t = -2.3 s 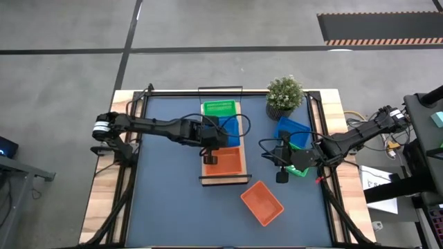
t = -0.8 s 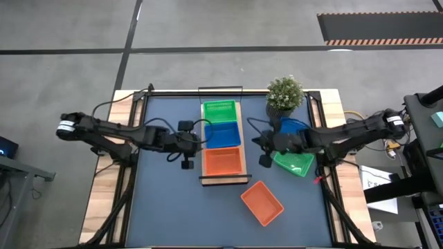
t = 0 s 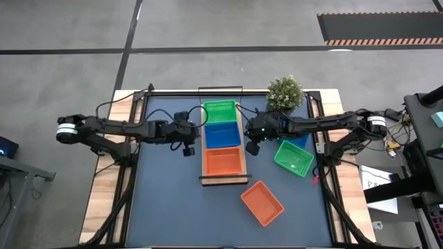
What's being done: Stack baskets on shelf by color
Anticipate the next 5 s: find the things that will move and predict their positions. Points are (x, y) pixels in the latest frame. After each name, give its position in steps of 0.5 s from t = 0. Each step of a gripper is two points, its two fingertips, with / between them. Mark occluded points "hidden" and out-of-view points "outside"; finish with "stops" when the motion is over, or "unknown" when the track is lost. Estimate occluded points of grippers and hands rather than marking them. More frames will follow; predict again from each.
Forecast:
green plastic basket: (293, 158) (293, 158) (293, 158) (293, 158) (293, 158) (293, 158) (294, 158) (296, 159) (291, 151) (271, 125) (231, 106)
robot's left gripper: (199, 131)/(200, 135) (202, 132)/(203, 136) (199, 129)/(200, 133) (203, 127)/(205, 131) (203, 126)/(205, 130) (203, 125)/(205, 129) (204, 124)/(205, 129) (205, 121)/(206, 126) (201, 119)/(202, 123) (194, 114)/(195, 119) (185, 113)/(186, 118)
robot's right gripper: (244, 133)/(244, 133) (239, 137)/(239, 137) (248, 137)/(248, 137) (256, 151)/(256, 151) (277, 162)/(278, 161) (280, 172)/(284, 168) (283, 168)/(287, 164) (284, 169)/(285, 167) (283, 165)/(283, 165) (265, 142)/(265, 142) (232, 122)/(232, 122)

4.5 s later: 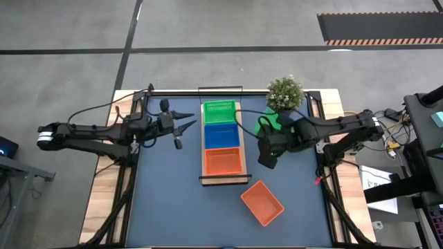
green plastic basket: (271, 125) (231, 106) (220, 100) (219, 102) (221, 109) stops
robot's left gripper: (194, 114)/(195, 119) (185, 113)/(186, 118) (182, 113)/(184, 118) (181, 113)/(183, 117) (182, 113)/(183, 118) (183, 113)/(184, 118) (191, 120)/(192, 123) (199, 121)/(199, 121) (204, 114)/(204, 114) (202, 112)/(202, 112) (196, 116)/(196, 116)
robot's right gripper: (265, 142)/(265, 142) (232, 122)/(232, 122) (222, 111)/(222, 111) (221, 112)/(221, 112) (221, 114)/(221, 111) (220, 112)/(220, 109) (237, 117)/(237, 117) (243, 119)/(243, 119) (240, 116)/(240, 116) (241, 117)/(241, 117) (254, 131)/(254, 131)

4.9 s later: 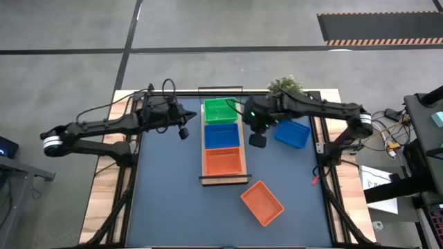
blue plastic basket: (292, 133) (292, 133) (292, 133) (292, 133) (291, 135) (291, 136) (271, 125) (238, 123) (222, 128) (221, 135) (221, 135)
robot's left gripper: (196, 113)/(196, 113) (194, 120)/(194, 120) stops
robot's right gripper: (249, 126)/(249, 126) (279, 140)/(279, 140) (285, 144)/(290, 140) (279, 143)/(283, 139) (279, 143)/(282, 139) (278, 141)/(278, 141) (260, 129)/(260, 129) (234, 133)/(234, 133) (220, 136)/(220, 136) stops

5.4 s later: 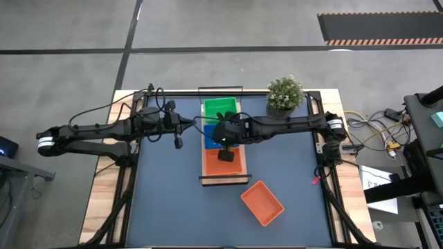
orange plastic basket: (262, 203) (262, 203) (262, 203) (262, 203) (262, 203) (262, 203) (262, 203) (262, 203) (253, 211) (237, 204) (228, 160)
robot's right gripper: (219, 137)/(219, 137) (223, 142)/(223, 142) (234, 167)/(234, 167) (254, 189)/(254, 189) (257, 215)/(257, 214) (250, 224)/(254, 219) (248, 214)/(251, 210) (250, 214)/(254, 210) (252, 221)/(252, 221) (244, 229)/(244, 229) (231, 176)/(231, 176)

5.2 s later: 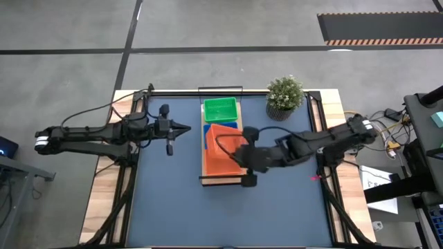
orange plastic basket: (225, 142) (227, 151) (224, 159) stops
robot's left gripper: (191, 127)/(191, 127) (189, 127)/(189, 127) (189, 127)/(189, 127) (189, 126)/(189, 126) (190, 126)/(190, 126) (190, 127)/(190, 127) (189, 130)/(189, 130) (178, 147)/(178, 147) (178, 134)/(178, 134) (195, 134)/(195, 134) (206, 136)/(206, 136)
robot's right gripper: (230, 159)/(230, 159) (230, 162)/(230, 162) (229, 165)/(229, 163) (228, 165)/(228, 162) (219, 164)/(219, 164) (215, 167)/(215, 167) (218, 168)/(218, 168) (239, 155)/(239, 155) (261, 151)/(261, 151) (268, 147)/(268, 147) (268, 148)/(268, 148)

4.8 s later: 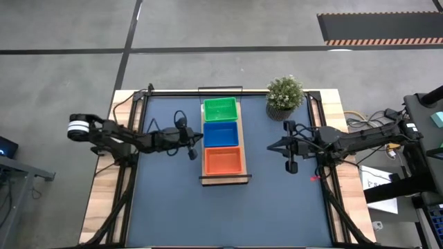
robot's left gripper: (204, 135)/(204, 135) (204, 137)/(204, 137) (188, 142)/(188, 142) (177, 143)/(177, 143) (173, 141)/(173, 141) (176, 142)/(176, 142) (177, 143)/(177, 143) stops
robot's right gripper: (268, 148)/(268, 148) (267, 148)/(267, 148) (270, 140)/(270, 140) (278, 136)/(278, 136) (290, 136)/(290, 136) (287, 138)/(287, 138) (283, 139)/(283, 139) stops

